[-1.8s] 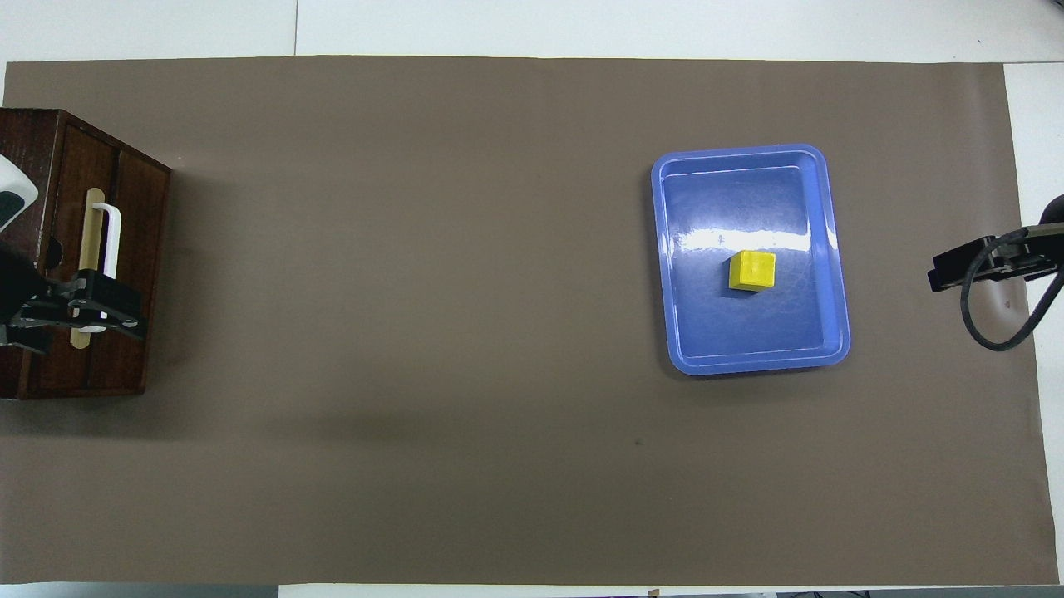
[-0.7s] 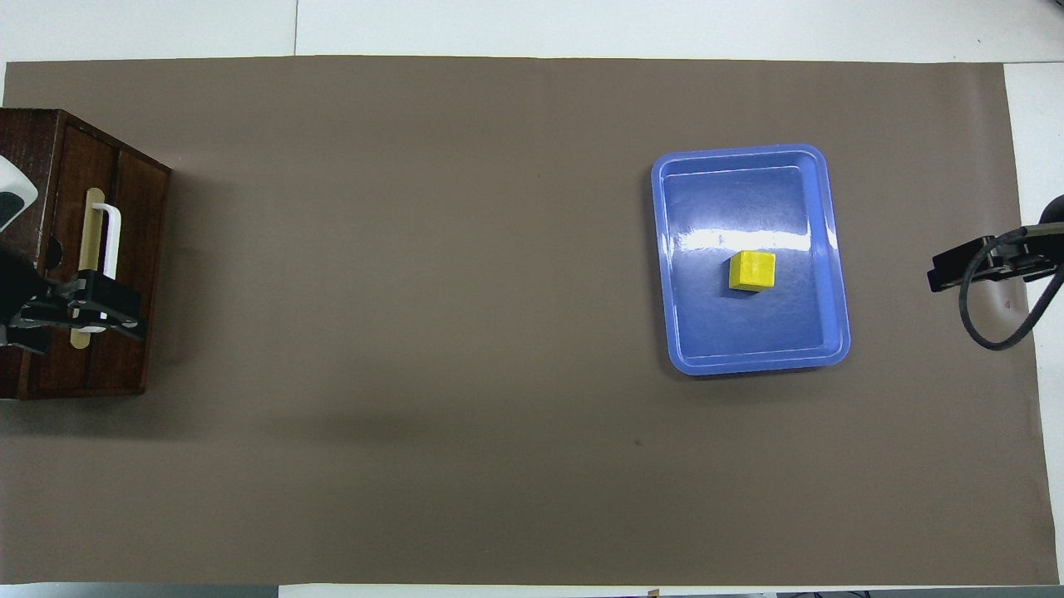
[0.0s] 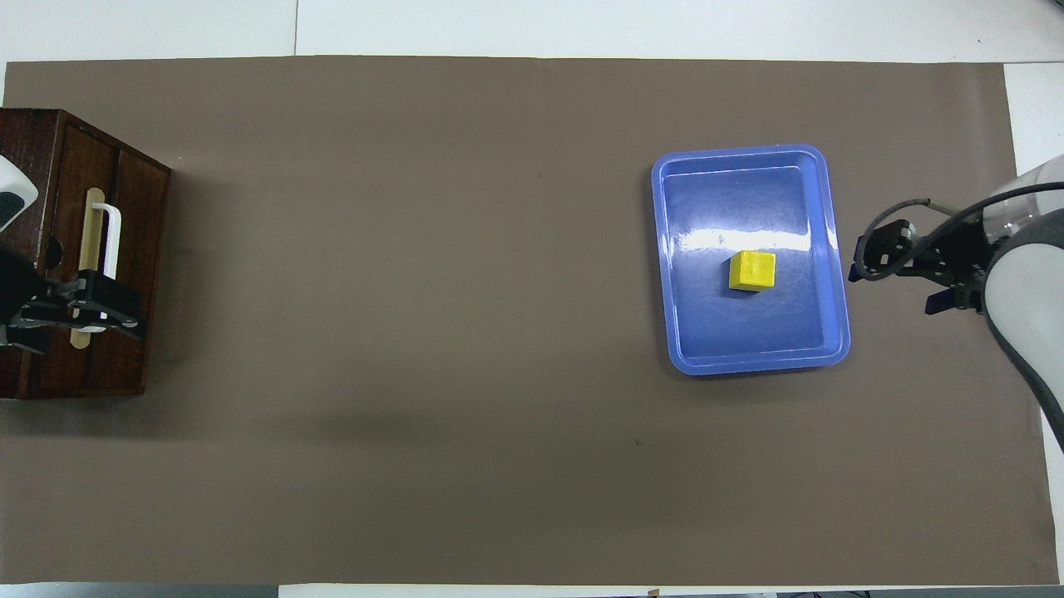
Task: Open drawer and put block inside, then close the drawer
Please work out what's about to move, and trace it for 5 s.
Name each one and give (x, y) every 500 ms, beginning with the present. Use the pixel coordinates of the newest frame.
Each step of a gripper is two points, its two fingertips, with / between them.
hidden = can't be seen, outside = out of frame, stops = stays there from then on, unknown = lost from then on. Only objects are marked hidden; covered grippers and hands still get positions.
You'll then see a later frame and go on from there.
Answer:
yellow block: (752, 271) (752, 271) (752, 271) (752, 271) (752, 271) (752, 271) (748, 261) (740, 250) (688, 221) (607, 219) (544, 240)
wooden drawer with white handle: (43, 259) (43, 259) (43, 259) (43, 259) (43, 259) (43, 259) (85, 259) (125, 259) stops
robot's left gripper: (132, 327)/(40, 341) (139, 314)/(47, 327) (149, 268)/(58, 275) (153, 237)/(64, 223) (147, 243)/(68, 222) (173, 254)/(97, 239) (257, 250)/(185, 241) (288, 253)/(217, 247) (275, 220)/(196, 234) (303, 216)/(257, 280) (399, 233)/(393, 310)
robot's right gripper: (919, 304)/(849, 273) (802, 311)/(773, 250) (777, 311)/(763, 251) (781, 299)/(772, 240) (771, 307)/(761, 249) (769, 303)/(761, 249) (758, 294)/(751, 259) (761, 266)/(752, 230) (702, 241)/(692, 201) (620, 243)/(610, 200) (541, 266)/(532, 222)

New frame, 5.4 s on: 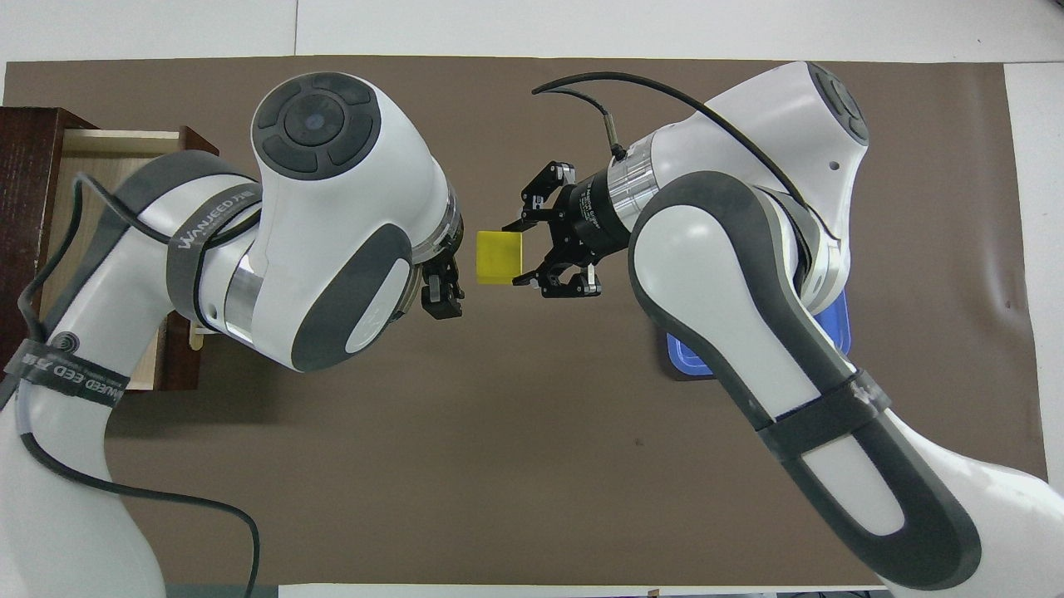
yellow block: (499, 256) (498, 256) (497, 256) (494, 257) (485, 260) (299, 205) (127, 226) (102, 258) (138, 279) stops
robot's left gripper: (443, 217)/(451, 291) (455, 201)/(467, 275) (489, 225)/(497, 298) (486, 239)/(492, 283) (484, 240)/(490, 284) (320, 188)/(327, 236) (124, 205)/(123, 251) (88, 239)/(91, 281) (133, 259)/(137, 299) (103, 205)/(106, 281) (219, 231)/(212, 301)
robot's right gripper: (518, 279)/(509, 235) (521, 278)/(512, 234) (517, 281)/(508, 237) (517, 279)/(508, 235) (518, 281)/(508, 234) (550, 271)/(539, 196) (669, 244)/(651, 166) (720, 242)/(702, 158) (772, 256)/(740, 177) (837, 266)/(780, 209) (938, 247)/(856, 239)

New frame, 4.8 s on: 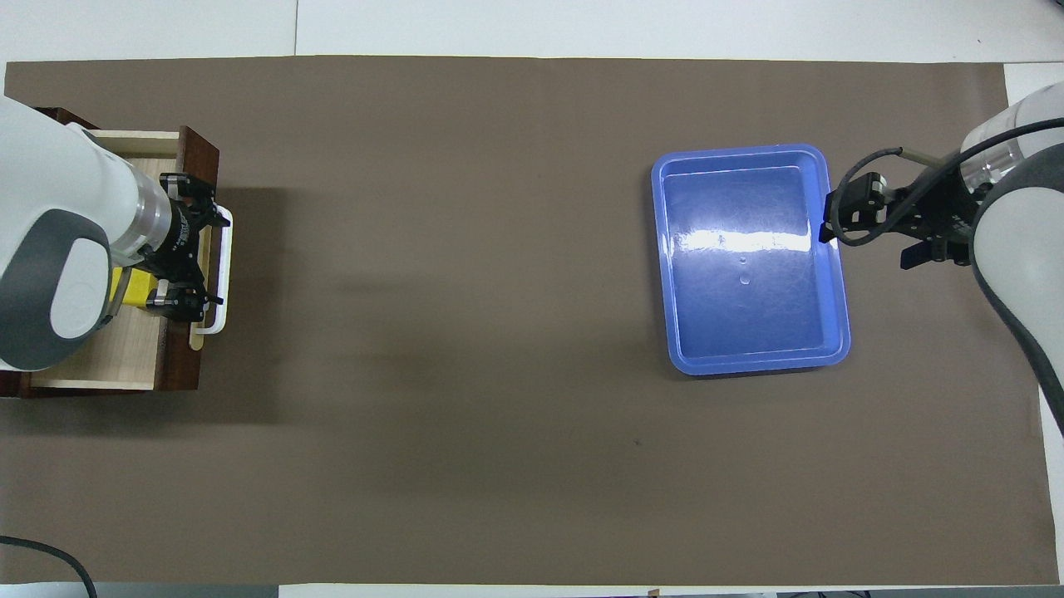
wooden drawer with white handle: (125, 259) (120, 259) (76, 259) (56, 259) (49, 259) stops
robot's left gripper: (210, 220)/(204, 292) (188, 232)/(181, 300) (118, 228)/(110, 298) (78, 230)/(72, 300) (70, 231)/(64, 301) (61, 231)/(55, 301) (98, 223)/(77, 295) (134, 256)/(55, 307) (143, 288)/(53, 309) (142, 297)/(51, 306) (135, 287)/(44, 293)
robot's right gripper: (899, 258)/(824, 233) (1004, 246)/(913, 253) (1060, 285)/(963, 293) (1022, 271)/(932, 278) (1020, 270)/(931, 277) stops

